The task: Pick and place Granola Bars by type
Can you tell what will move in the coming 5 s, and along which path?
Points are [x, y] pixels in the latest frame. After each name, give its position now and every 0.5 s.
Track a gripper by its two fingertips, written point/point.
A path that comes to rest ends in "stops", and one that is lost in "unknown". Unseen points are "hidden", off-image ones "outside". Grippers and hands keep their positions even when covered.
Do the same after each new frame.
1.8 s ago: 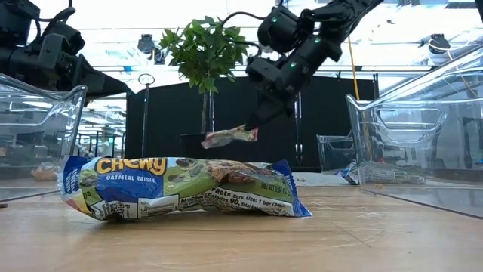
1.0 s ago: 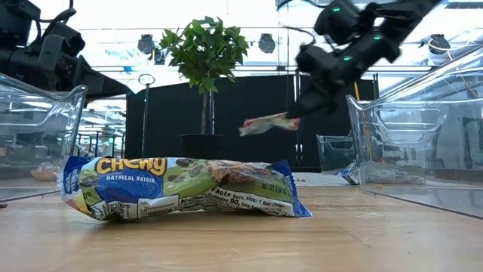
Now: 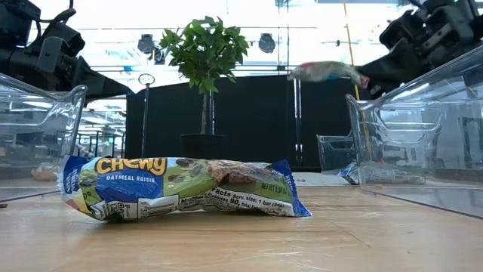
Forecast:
red and green granola bar: [328, 73] [333, 82] [341, 84] [357, 63] hidden [380, 140] [383, 147] [391, 159] stops
robot's left gripper: [126, 90]/[126, 88] [126, 91]/[126, 88] [126, 91]/[126, 89] [126, 91]/[126, 89] [127, 90]/[126, 88] [126, 91]/[126, 89] [126, 91]/[126, 89] [126, 91]/[126, 89] [126, 91]/[125, 90] [126, 91]/[126, 89] [88, 111]/[91, 108]
robot's right gripper: [356, 60]/[356, 60] [342, 72]/[342, 72] [352, 75]/[352, 75] [365, 51]/[365, 51] [379, 103]/[379, 103] [377, 121]/[377, 121] [374, 120]/[378, 120] [349, 95]/[355, 98] [340, 65]/[338, 74] [351, 65]/[347, 73] [352, 86]/[348, 92]

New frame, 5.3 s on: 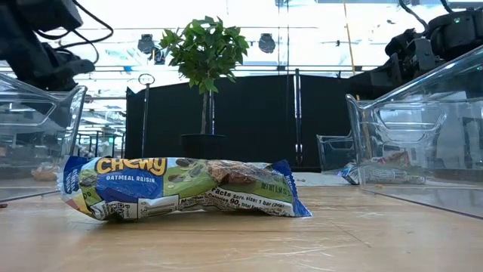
orange granola bar: [47, 172] [47, 172] [44, 172] [35, 172] hidden hidden [133, 138] [145, 111] [136, 94] [127, 85] [91, 68]
robot's left gripper: [70, 128]/[75, 127] [56, 147]/[62, 146] [39, 160]/[61, 161] [20, 175]/[36, 178] [53, 178]/[54, 178] [102, 160]/[102, 160] [159, 126]/[159, 126] [148, 106]/[148, 106] [135, 93]/[135, 93] [127, 78]/[127, 78] [86, 33]/[86, 33]

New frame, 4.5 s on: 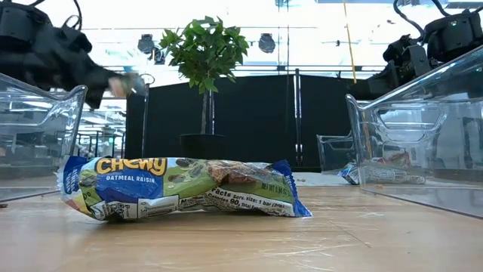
orange granola bar: [127, 85] [91, 68] [56, 50] [17, 84] hidden hidden hidden hidden hidden hidden hidden
robot's left gripper: [127, 78]/[127, 78] [86, 33]/[86, 33] [52, 15]/[52, 15] outside outside outside outside [64, 48]/[59, 41] [58, 40]/[57, 39] [88, 44]/[86, 43] [122, 69]/[121, 68]

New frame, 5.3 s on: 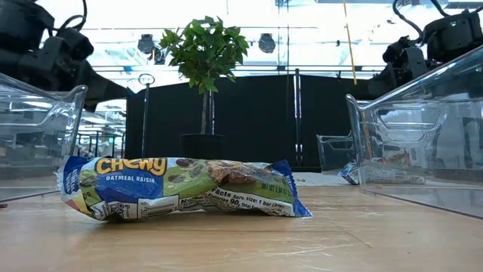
robot's left gripper: [129, 93]/[129, 93] [131, 85]/[131, 85] [140, 111]/[141, 111] [141, 110]/[141, 109] [140, 141]/[140, 141] [140, 158]/[140, 158] [133, 159]/[138, 158] [132, 159]/[141, 158] [128, 176]/[135, 176] [129, 175]/[131, 176] [140, 136]/[140, 136]

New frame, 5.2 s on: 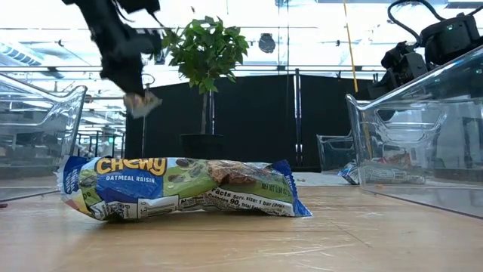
light blue and orange granola bar: [142, 104] [124, 83] [116, 71] [87, 24] [79, 21] [72, 17] [38, 54] [23, 105] [8, 155] [1, 175] [1, 175]
robot's left gripper: [142, 105]/[143, 105] [126, 90]/[126, 89] [123, 74]/[123, 74] [94, 13]/[93, 12] [91, 24]/[90, 23] [81, 15]/[80, 15] [28, 46]/[26, 45] outside outside outside [87, 19]/[87, 18]

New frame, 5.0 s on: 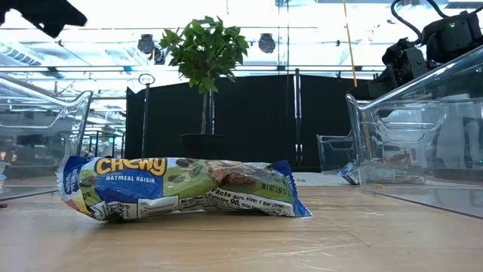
robot's left gripper: [87, 19]/[87, 18] [127, 27]/[126, 26] [144, 91]/[144, 90] [110, 152]/[107, 151] [90, 156]/[87, 153] [86, 161]/[83, 159] [74, 169]/[69, 166] [67, 168]/[61, 164] [66, 167]/[62, 164] [73, 168]/[65, 156] [80, 168]/[73, 160]

